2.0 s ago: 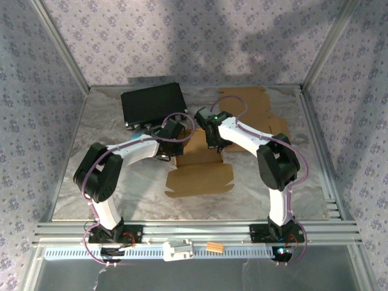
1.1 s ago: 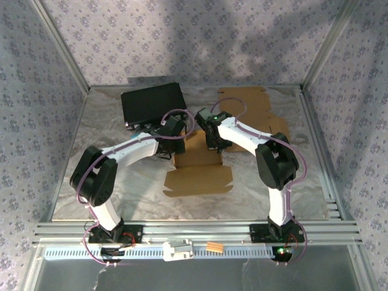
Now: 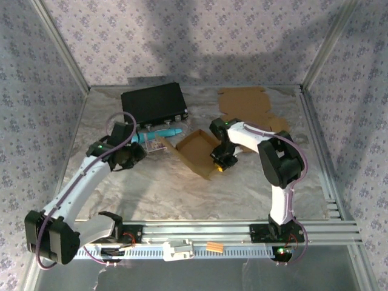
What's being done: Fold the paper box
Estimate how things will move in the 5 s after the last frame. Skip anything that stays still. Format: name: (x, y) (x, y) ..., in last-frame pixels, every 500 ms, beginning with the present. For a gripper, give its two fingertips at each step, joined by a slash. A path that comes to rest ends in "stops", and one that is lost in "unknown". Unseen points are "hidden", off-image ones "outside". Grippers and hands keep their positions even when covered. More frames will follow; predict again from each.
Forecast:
brown cardboard box with lid: (195, 153) (194, 152) (193, 152) (194, 151) (196, 149) (198, 149) (206, 150) (206, 150) (206, 149) (209, 151) (210, 155)
robot's left gripper: (138, 158)/(142, 155) (156, 164)/(159, 161) (163, 149)/(166, 145) (166, 146)/(169, 142) (167, 144)/(170, 141) (161, 142)/(167, 136) (140, 144)/(147, 139) (144, 160)/(151, 157) (155, 154)/(162, 154) (170, 152)/(178, 156) (174, 149)/(179, 152)
robot's right gripper: (220, 169)/(221, 170) (207, 171)/(213, 177) (197, 145)/(208, 150) (176, 141)/(186, 138) (169, 146)/(176, 143) (177, 142)/(177, 142) (188, 129)/(189, 129) (192, 129)/(192, 129) (199, 129)/(199, 129) stops

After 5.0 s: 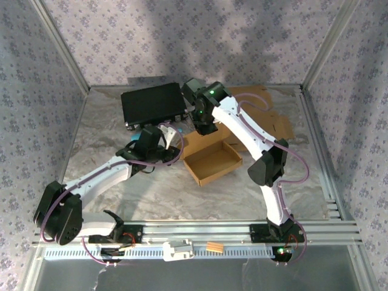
brown cardboard box with lid: (210, 155) (210, 156) (196, 149) (191, 152) (188, 154) (185, 153) (184, 147) (191, 142) (197, 137) (200, 132) (205, 137)
robot's left gripper: (174, 149)/(179, 152) (179, 148)/(179, 148) (166, 144)/(166, 144) (157, 147)/(157, 147) (157, 147)/(157, 147) (156, 142)/(156, 142) (156, 134)/(156, 135) (168, 123)/(168, 123) (173, 121)/(173, 121) (178, 128)/(178, 128) (182, 134)/(182, 134)
robot's right gripper: (201, 130)/(201, 130) (200, 127)/(200, 129) (225, 106)/(237, 110) (217, 133)/(225, 127) (209, 132)/(213, 125) (209, 130)/(209, 129) (206, 126)/(207, 126) (213, 127)/(214, 127) (219, 118)/(219, 118) (221, 122)/(221, 122) (225, 129)/(226, 129)

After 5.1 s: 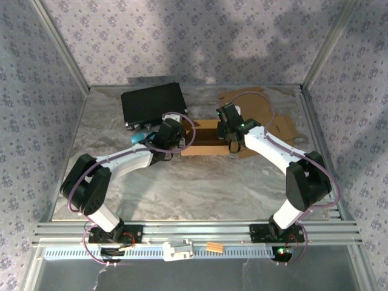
brown cardboard box with lid: (206, 138) (207, 140) (208, 140) (209, 141) (209, 141) (208, 144) (206, 148) (204, 154) (204, 155) (205, 155) (207, 155)
robot's left gripper: (182, 135)/(182, 135) (182, 137)/(182, 137) (183, 137)/(183, 137) (183, 137)/(183, 137) (183, 138)/(183, 138) (182, 139)/(182, 139) (171, 150)/(181, 150) (159, 158)/(169, 157) (168, 164)/(177, 160) (168, 158)/(177, 152) (175, 161)/(183, 155)
robot's right gripper: (224, 130)/(227, 131) (218, 132)/(229, 135) (220, 117)/(228, 126) (211, 119)/(214, 129) (211, 120)/(213, 128) (211, 126)/(212, 126) (212, 139)/(212, 139) (216, 157)/(216, 158) (215, 156)/(223, 169) (232, 134)/(250, 143) (224, 142)/(238, 144)

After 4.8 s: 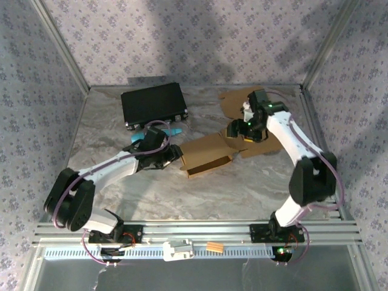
robot's left gripper: (172, 161)/(180, 155) (177, 159)/(185, 154) (178, 159)/(185, 155) (181, 159)/(184, 156) (182, 158)/(184, 157) (179, 158)/(181, 157) (176, 158)/(177, 158) (167, 158)/(173, 154) (169, 139)/(178, 139) (188, 157)/(193, 171) (190, 157)/(193, 171)
robot's right gripper: (229, 136)/(244, 139) (222, 144)/(235, 146) (223, 151)/(232, 152) (223, 154)/(230, 155) (223, 154)/(229, 155) (221, 151)/(233, 155) (214, 153)/(224, 159) (210, 145)/(216, 153) (212, 141)/(217, 151) (215, 151)/(220, 161) (215, 153)/(220, 163)

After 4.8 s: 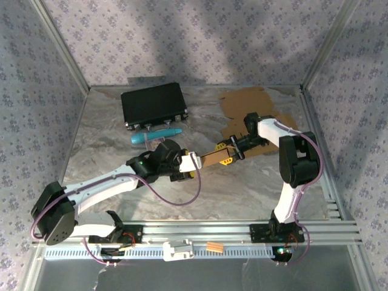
brown cardboard box with lid: (208, 159) (206, 160) (203, 160) (197, 162) (192, 166) (191, 167) (192, 166) (192, 166) stops
robot's left gripper: (189, 157)/(192, 172) (189, 158)/(192, 168) (188, 160)/(190, 169) (181, 164)/(183, 172) (178, 164)/(180, 173) stops
robot's right gripper: (215, 152)/(220, 162) (215, 153)/(220, 164) (217, 147)/(224, 163) (236, 130)/(244, 140) (217, 152)/(231, 146) (213, 157)/(225, 149) (213, 153)/(223, 147) (216, 150)/(223, 145) (216, 150)/(221, 147) (216, 148)/(217, 148) (215, 147)/(215, 147)

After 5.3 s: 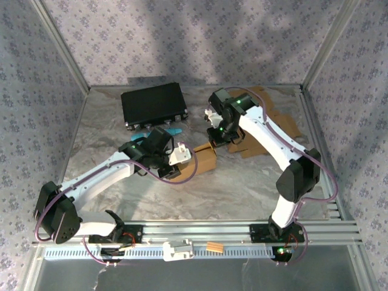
robot's left gripper: (176, 162)/(179, 171) (176, 162)/(179, 171) (175, 161)/(178, 170) (172, 156)/(178, 166) (167, 154)/(175, 165) (150, 156)/(159, 161) (151, 156)/(158, 161) (156, 158)/(156, 158) (160, 156)/(160, 156) stops

